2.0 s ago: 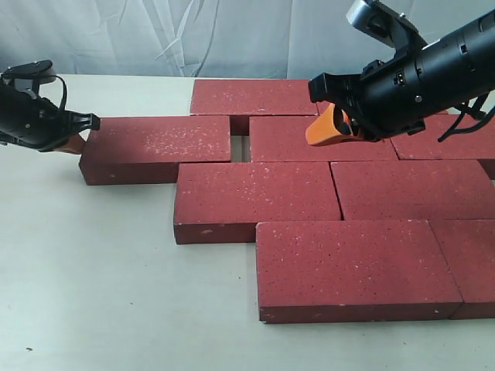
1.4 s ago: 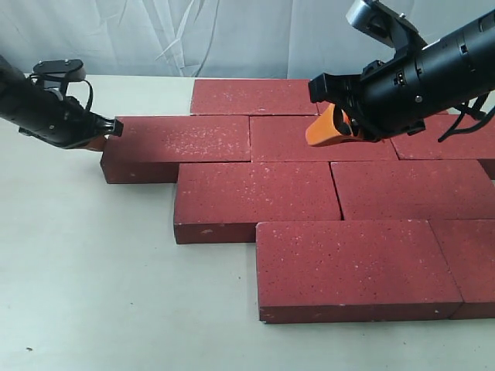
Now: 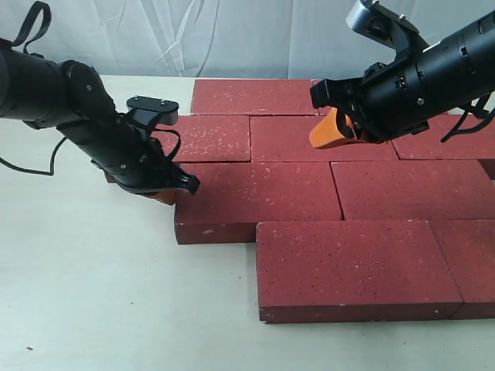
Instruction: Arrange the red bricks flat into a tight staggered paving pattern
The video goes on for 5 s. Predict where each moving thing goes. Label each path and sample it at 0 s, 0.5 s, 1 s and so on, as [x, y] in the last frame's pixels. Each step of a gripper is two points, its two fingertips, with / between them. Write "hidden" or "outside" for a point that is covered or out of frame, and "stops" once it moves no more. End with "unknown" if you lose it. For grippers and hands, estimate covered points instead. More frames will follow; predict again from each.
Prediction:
robot's left gripper: [177, 200]/[177, 200] [168, 201]/[168, 201] [156, 176]/[156, 177] [116, 159]/[116, 159] [14, 151]/[15, 151] outside outside outside outside outside outside
robot's right gripper: [313, 141]/[313, 141] [313, 141]/[313, 141] [317, 144]/[317, 144] [345, 185]/[345, 185] [390, 203]/[390, 203] [435, 177]/[435, 177] [478, 142]/[478, 142] outside stops

